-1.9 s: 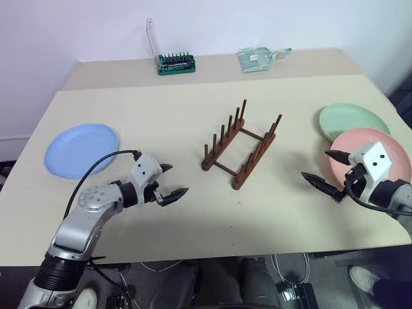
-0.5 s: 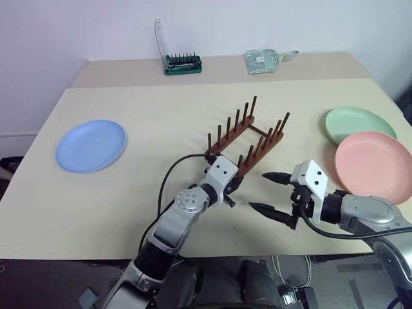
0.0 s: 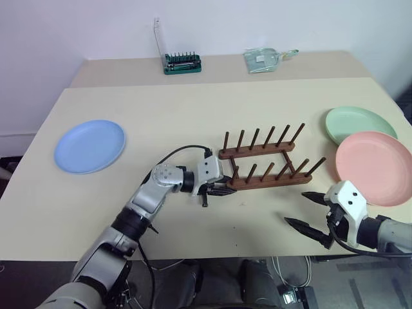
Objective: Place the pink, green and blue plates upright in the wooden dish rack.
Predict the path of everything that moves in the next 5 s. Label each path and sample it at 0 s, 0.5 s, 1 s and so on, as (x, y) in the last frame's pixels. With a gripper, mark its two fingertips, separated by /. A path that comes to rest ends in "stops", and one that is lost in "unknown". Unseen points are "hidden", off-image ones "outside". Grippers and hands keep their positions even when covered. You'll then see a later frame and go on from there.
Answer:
wooden dish rack: (267, 160) (268, 159) (265, 158) (263, 145) (261, 135) (259, 134) (258, 133) (259, 134) (258, 133) (256, 133) (254, 133)
pink plate: (375, 168) (373, 166) (370, 164) (371, 165) (372, 165) (368, 163) (380, 132) (337, 66) (314, 70) (302, 101) (296, 110)
green plate: (361, 130) (358, 128) (354, 126) (355, 127) (356, 127) (351, 126) (350, 126) (352, 128) (351, 127) stops
blue plate: (90, 146) (87, 147) (84, 149) (84, 149) (85, 149) (82, 150) (81, 151) (81, 150) (80, 151) stops
left gripper: (232, 178)/(237, 191) (232, 167)/(236, 194) (242, 193)/(245, 203) (236, 178)/(240, 187) (237, 172)/(240, 180) (252, 176)/(256, 186) (251, 175)/(254, 184) (240, 165)/(244, 174) (237, 164)/(241, 173) stops
right gripper: (301, 194)/(284, 218) (306, 194)/(288, 214) (295, 189)/(294, 192) (304, 172)/(297, 178) (333, 157)/(311, 173) (351, 165)/(340, 173) (357, 155)/(350, 159) (334, 74)/(333, 77) (321, 63)/(320, 66) (311, 80)/(311, 83) (358, 108)/(351, 112)

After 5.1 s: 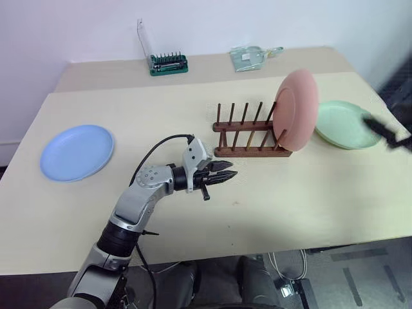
wooden dish rack: (254, 133) (252, 133) (251, 132) (250, 132) (250, 132) (250, 132) (250, 132) (252, 133) (253, 134) (247, 133) (245, 132)
pink plate: (295, 111) (294, 110) (292, 108) (292, 108) (292, 108) (290, 109) (291, 110) (295, 111) (296, 112) (289, 110) (286, 109)
green plate: (348, 125) (356, 113) (365, 101) (341, 3) (264, 68) (260, 91) (260, 107) (261, 111) (263, 113) (257, 111) (254, 110)
blue plate: (77, 153) (75, 154) (73, 156) (74, 155) (73, 156) (73, 156) (73, 156) (75, 154) (108, 133) (156, 104) (196, 80)
left gripper: (233, 164)/(238, 172) (232, 165)/(236, 173) (231, 165)/(235, 174) (208, 165)/(213, 172) (202, 163)/(207, 171) (207, 165)/(212, 173) (209, 164)/(216, 173) (79, 156)/(85, 160) (72, 141)/(78, 139) (118, 104)/(123, 103) (156, 74)/(160, 74)
right gripper: (370, 115)/(362, 118) (364, 115)/(358, 119) (359, 116)/(354, 120) (332, 16)/(330, 20) (263, 65)/(261, 67) (260, 83)/(259, 85) (278, 73)/(258, 90) (235, 90)/(221, 120) (215, 105)/(207, 120) (206, 121)/(203, 107) (200, 132)/(200, 97)

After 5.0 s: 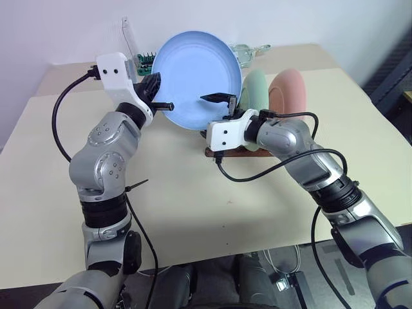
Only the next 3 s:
blue plate: (196, 80) (191, 77) (199, 82) (210, 88) (216, 102) (220, 108) (224, 113)
left gripper: (156, 74)/(160, 74) (151, 72)/(155, 72) (150, 88)/(159, 93) (167, 125)/(179, 133) (172, 143)/(183, 150) (168, 147)/(175, 152) (164, 152)/(167, 154)
right gripper: (200, 132)/(200, 97) (201, 121)/(198, 117) (203, 109)/(200, 107) (207, 95)/(205, 96) (228, 109)/(227, 111) (276, 139)/(274, 142) (323, 170)/(321, 173)

